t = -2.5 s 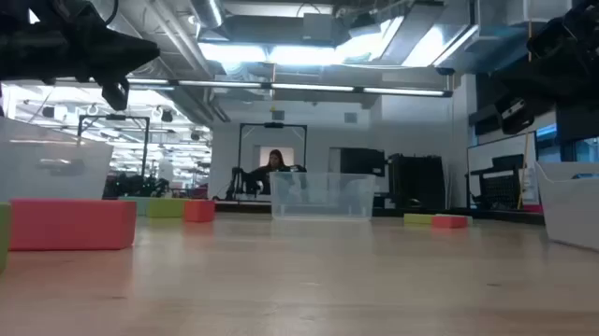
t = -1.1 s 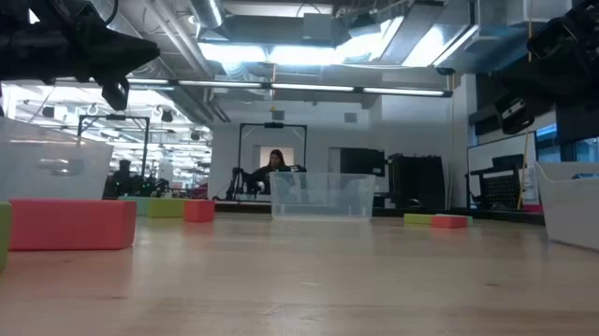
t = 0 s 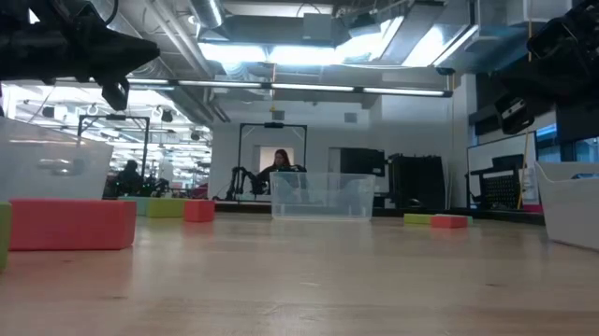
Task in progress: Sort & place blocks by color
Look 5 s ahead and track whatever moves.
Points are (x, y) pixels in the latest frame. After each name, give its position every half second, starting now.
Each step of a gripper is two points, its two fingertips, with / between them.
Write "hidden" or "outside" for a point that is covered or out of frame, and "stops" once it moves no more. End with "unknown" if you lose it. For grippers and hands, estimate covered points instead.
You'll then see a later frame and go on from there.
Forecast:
robot's left gripper: (159, 53)/(157, 49) (159, 53)/(157, 49) (159, 52)/(157, 49) (159, 53)/(157, 49) (159, 52)/(157, 49) (159, 53)/(157, 49) (159, 53)/(157, 49) (159, 49)/(158, 45) (162, 25)/(161, 22) outside outside
robot's right gripper: (494, 78)/(492, 80) (494, 78)/(492, 80) (494, 78)/(492, 80) (498, 19)/(495, 21) outside outside outside outside outside outside outside

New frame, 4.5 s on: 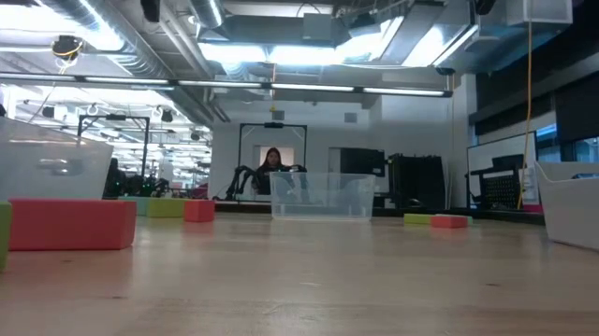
flat red block: (449, 221) (449, 221) (449, 221) (449, 221) (449, 221) (456, 221) (482, 221) (483, 225) (483, 225) (483, 225) (470, 195)
robot's right gripper: outside outside outside/(424, 8) (441, 102)/(471, 113) (445, 183)/(485, 191) (438, 210)/(479, 219) (440, 220)/(482, 229) (440, 219)/(482, 226) (451, 196)/(477, 199) (475, 218)/(486, 217) (485, 235)/(491, 232)

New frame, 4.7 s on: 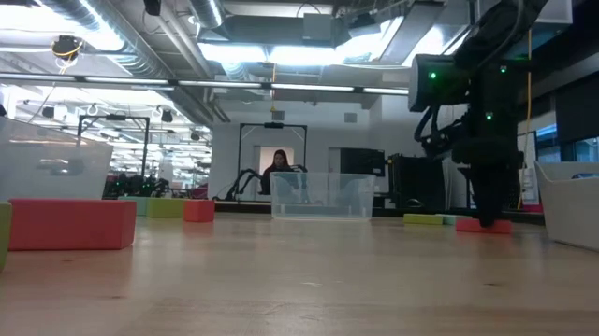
flat red block: (483, 225) (462, 175) (440, 126) (420, 78) (413, 56) (416, 46) hidden hidden hidden hidden hidden
robot's right gripper: (479, 225)/(487, 223) (487, 233)/(490, 231) (477, 176)/(480, 177) (410, 61)/(409, 78) (408, 51)/(406, 69) (408, 49)/(406, 66) (508, 1)/(503, 27) outside outside outside outside

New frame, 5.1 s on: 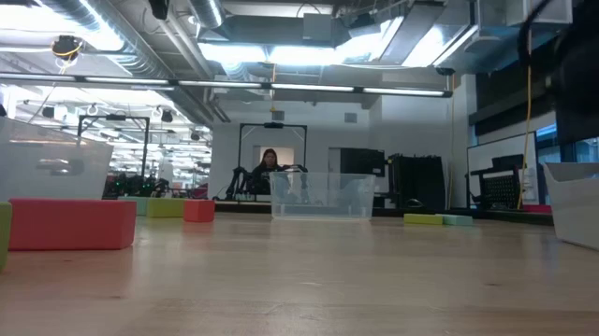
robot's left gripper: outside outside outside outside outside outside (229, 28)/(234, 9) (195, 144)/(210, 138) (195, 190)/(214, 187) (194, 195)/(213, 193) (192, 199)/(212, 197)
robot's right gripper: outside (485, 46)/(509, 86) outside/(388, 29) outside/(407, 11) (418, 1)/(418, 2) outside outside (418, 4)/(418, 4) (419, 13)/(419, 13) stops

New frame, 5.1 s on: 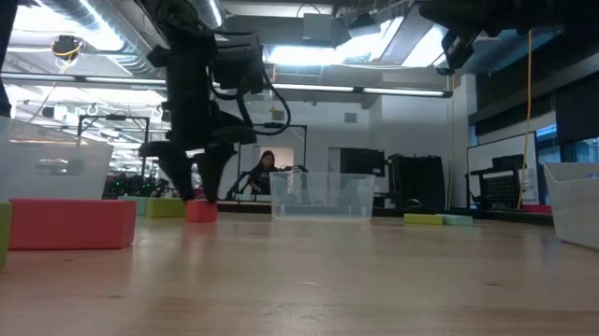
thick red block: (201, 211) (203, 211) (207, 211) (212, 211) (215, 209) (227, 174) (251, 87) (275, 1) (285, 5) (317, 28) (339, 39)
robot's left gripper: (191, 204)/(211, 203) (193, 208)/(213, 207) (199, 207)/(218, 206) (201, 213)/(217, 213) (208, 212)/(219, 212) (218, 188)/(225, 186) (271, 36)/(276, 21) (278, 6)/outside (282, 12)/outside (312, 47)/(316, 27) (337, 57)/(342, 39)
robot's right gripper: (419, 13)/(419, 13) (419, 13)/(419, 13) (419, 13)/(419, 13) (419, 12)/(419, 12) (419, 13)/(419, 13) (419, 12)/(419, 13) (418, 9)/(418, 9) (420, 4)/(420, 4) outside outside/(361, 20) (356, 31)/(348, 60)

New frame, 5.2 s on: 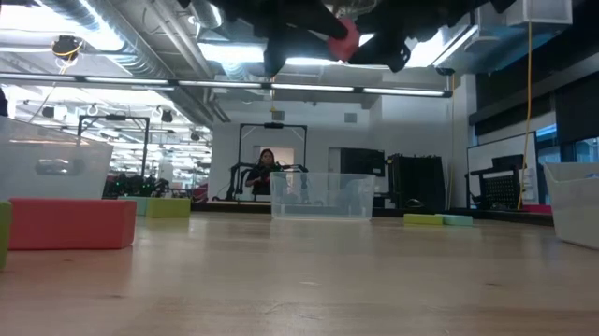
thick red block: (343, 39) (344, 38) (366, 38) (398, 38) hidden hidden hidden hidden hidden hidden hidden
robot's left gripper: (340, 53)/(345, 35) (340, 52)/(345, 34) (329, 50)/(333, 24) outside outside outside stops
robot's right gripper: (354, 34)/(347, 63) (346, 35)/(342, 51) (352, 37)/(349, 51) (434, 10)/(426, 28) outside outside outside outside outside outside outside

